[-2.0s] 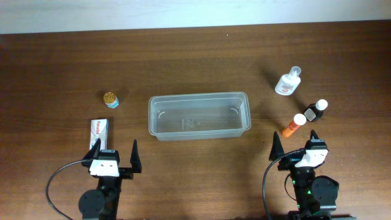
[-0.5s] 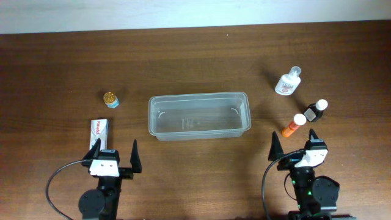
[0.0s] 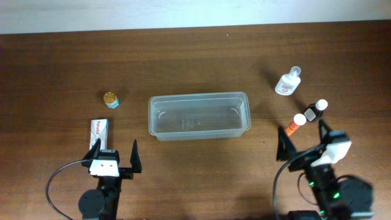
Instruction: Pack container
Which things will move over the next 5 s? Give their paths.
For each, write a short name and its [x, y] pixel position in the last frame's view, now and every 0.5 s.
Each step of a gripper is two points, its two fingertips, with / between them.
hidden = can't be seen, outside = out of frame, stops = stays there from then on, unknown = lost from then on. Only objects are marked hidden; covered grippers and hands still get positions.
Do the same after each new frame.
robot's right gripper: [283, 126]/[317, 121] [279, 76]/[312, 79] [275, 76]/[300, 91] [286, 65]/[308, 86] [289, 66]/[311, 85] [287, 63]/[309, 82] [284, 69]/[302, 86] [288, 76]/[295, 84] [290, 83]/[297, 89] [293, 82]/[300, 88] [292, 82]/[297, 86]

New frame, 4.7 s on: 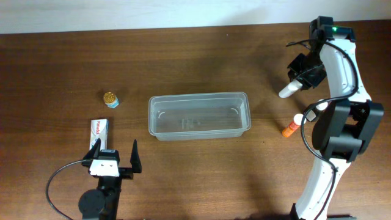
white bottle with clear cap: [293, 87] [293, 88] [282, 79] [265, 62] [254, 80] [244, 98] [238, 107] [236, 108] stops
robot's right gripper: [292, 82]/[299, 88] [292, 82]/[296, 86] [295, 76]/[301, 79] [263, 56]/[269, 58] [231, 72]/[239, 72] [236, 100]/[243, 100] [232, 103]/[239, 103] [230, 105]/[237, 105] stops

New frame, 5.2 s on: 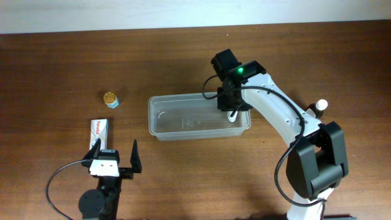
robot's right gripper: [228, 106]/[238, 106] [228, 104]/[243, 104] [250, 82]/[274, 83] [300, 75]/[330, 86] [322, 108]/[346, 122] [317, 111]/[339, 125] [316, 102]/[342, 118] [311, 105]/[335, 119] [317, 107]/[329, 114] [319, 111]/[326, 114] [329, 100]/[335, 104]

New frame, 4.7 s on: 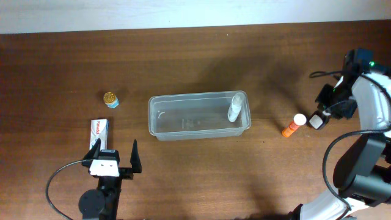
dark bottle with white cap: [321, 117] [312, 99] [304, 81] [273, 82] [238, 88] [219, 100] hidden hidden hidden hidden hidden
robot's right gripper: [321, 112]/[327, 115] [328, 96]/[334, 99] [310, 76]/[317, 78] [261, 75]/[268, 76] [235, 85]/[243, 85] [216, 99]/[224, 100] [215, 104]/[221, 106] [218, 107]/[224, 110] [219, 107]/[224, 110] stops

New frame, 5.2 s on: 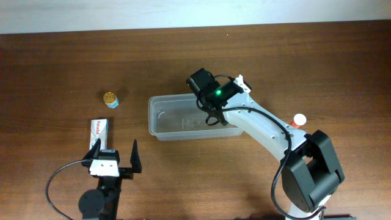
orange tube with white cap: [294, 125] [294, 125] [294, 125] [294, 125] [294, 125] [294, 125] [294, 125] [296, 128] [293, 121] [267, 106] [239, 108]
robot's right gripper: [219, 102]/[227, 110] [219, 101]/[227, 110] [208, 88]/[225, 94] [256, 83]/[277, 90] [305, 94]/[330, 106] [295, 111]/[321, 122] [290, 121]/[307, 128] [296, 123]/[299, 125] [297, 115]/[301, 116] [264, 102]/[268, 102] [236, 104]/[241, 104]

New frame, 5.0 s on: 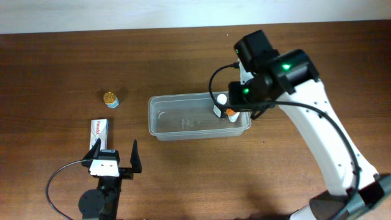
orange tube with white cap: [239, 108] [238, 116] [236, 117] stops
robot's left gripper: [101, 140]/[134, 141] [101, 140]/[134, 141] [101, 140]/[134, 141] [101, 140]/[134, 141] [101, 140]/[134, 141] [101, 140]/[134, 141] [101, 140]/[134, 141] [101, 140]/[134, 141] [101, 140]/[134, 141] [108, 139]/[140, 144] [88, 124]/[127, 128]
robot's right gripper: [236, 104]/[241, 104] [235, 112]/[239, 112] [232, 119]/[236, 118] [231, 119]/[235, 118] [232, 119]/[235, 119] [231, 119]/[239, 119] [229, 116]/[244, 115] [236, 86]/[271, 88] [315, 67]/[350, 82] [337, 71]/[371, 87] [337, 70]/[371, 87]

